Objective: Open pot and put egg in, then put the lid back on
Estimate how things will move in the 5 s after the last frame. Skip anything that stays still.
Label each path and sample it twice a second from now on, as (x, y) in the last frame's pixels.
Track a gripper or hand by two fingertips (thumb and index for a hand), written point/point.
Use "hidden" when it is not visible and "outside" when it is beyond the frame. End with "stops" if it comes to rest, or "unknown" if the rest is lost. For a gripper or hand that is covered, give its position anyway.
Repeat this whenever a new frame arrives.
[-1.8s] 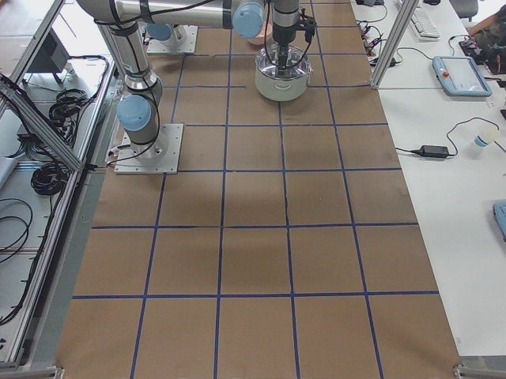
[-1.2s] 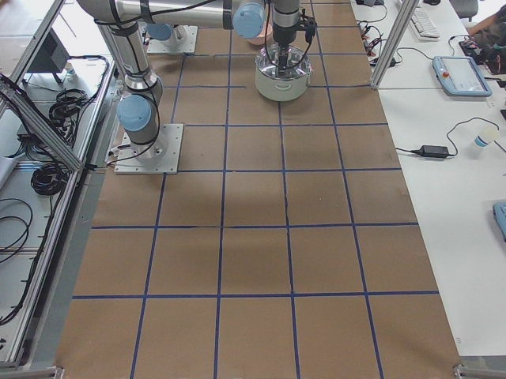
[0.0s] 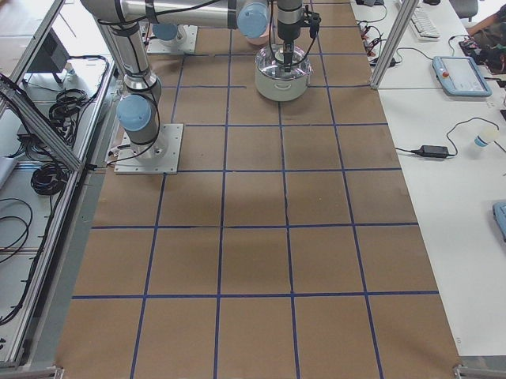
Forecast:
glass pot lid: (283, 62) (283, 62) (283, 62) (283, 62) (283, 62) (284, 62) (287, 61) (291, 62) (294, 67) (298, 72) (298, 73)
robot's left gripper: outside/(257, 5) (254, 14)/(254, 24) (256, 22)/(257, 31) (255, 25)/(257, 34) (255, 26)/(257, 35) (256, 26)/(258, 35) (257, 26)/(258, 36) (258, 26)/(259, 35) (255, 27)/(256, 36) stops
robot's right gripper: (290, 49)/(290, 66) (289, 36)/(287, 51) (288, 36)/(286, 49) (286, 43)/(285, 56) (285, 46)/(284, 57) (285, 49)/(285, 57) (289, 47)/(288, 54) (297, 49)/(296, 57) (301, 57)/(299, 65) stops

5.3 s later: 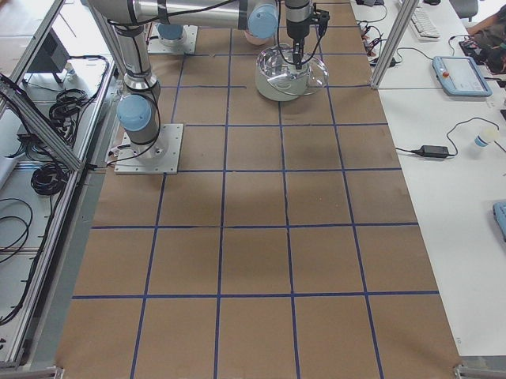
glass pot lid: (298, 73) (299, 73) (299, 73) (299, 73) (299, 73) (300, 74) (297, 71) (293, 68) (289, 64) (285, 59) (284, 58)
brown egg: hidden hidden hidden hidden hidden (282, 58) (283, 62) (283, 66) (284, 71) stops
human hand: outside outside outside outside outside outside outside outside outside (463, 20)/(459, 16) (454, 17)/(448, 13)
robot's left gripper: (253, 32)/(254, 38) (253, 33)/(254, 38) (255, 31)/(256, 36) (263, 19)/(264, 24) (273, 28)/(274, 33) (283, 51)/(282, 57) (285, 54)/(282, 63) (278, 19)/(274, 30) outside outside outside
robot's right gripper: (300, 59)/(299, 68) (300, 59)/(299, 68) (300, 59)/(299, 68) (300, 59)/(299, 68) (300, 59)/(299, 68) (300, 60)/(300, 69) (300, 61)/(300, 70) (298, 60)/(297, 69) (291, 51)/(290, 59) (288, 44)/(286, 52) (286, 44)/(284, 52)

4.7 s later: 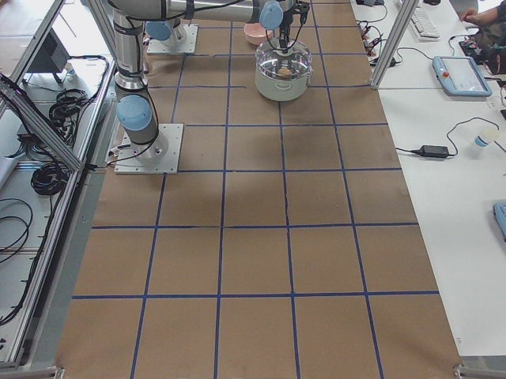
human hand: (463, 20)/(459, 16) (449, 16)/(443, 11) (437, 13)/(429, 7) (437, 13)/(429, 7) (437, 13)/(429, 7) (437, 13)/(429, 7) (437, 13)/(429, 7) (437, 13)/(429, 7) (437, 13)/(429, 7) (437, 15)/(426, 9) (436, 19)/(421, 14)
robot's right gripper: (287, 44)/(285, 52) (286, 44)/(285, 52) (287, 45)/(285, 53) (286, 47)/(285, 54) (286, 47)/(285, 55) (286, 47)/(286, 55) (286, 47)/(286, 55) (286, 46)/(285, 55) (289, 46)/(288, 56) (300, 51)/(299, 65) (296, 59)/(295, 75)

